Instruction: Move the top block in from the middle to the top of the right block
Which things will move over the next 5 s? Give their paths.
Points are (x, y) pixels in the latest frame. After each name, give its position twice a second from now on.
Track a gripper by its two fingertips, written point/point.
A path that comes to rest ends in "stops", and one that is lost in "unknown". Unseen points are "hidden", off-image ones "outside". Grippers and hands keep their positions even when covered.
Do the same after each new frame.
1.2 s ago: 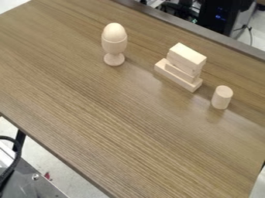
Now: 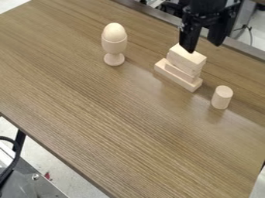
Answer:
rectangular wooden block: (188, 57) (188, 57) (188, 57) (188, 57) (188, 57) (206, 52) (234, 45) (233, 71) (228, 86) (231, 86) (231, 85)
black robot gripper: (190, 52)/(216, 45) (196, 59)/(220, 53) (191, 63)/(214, 55) (186, 63)/(206, 56) (186, 62)/(203, 56) (202, 57)/(220, 53) (226, 50)/(249, 47) (222, 73)/(246, 75) (217, 87)/(241, 91) (219, 88)/(243, 91) (219, 88)/(243, 91)

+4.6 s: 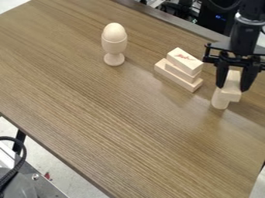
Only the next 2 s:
rectangular wooden block: (231, 86) (230, 86) (229, 88) (227, 91) (226, 93)
black robot gripper: (220, 88)/(243, 91) (218, 88)/(243, 92) (215, 90)/(245, 95) (212, 92)/(247, 98) (210, 93)/(248, 100)

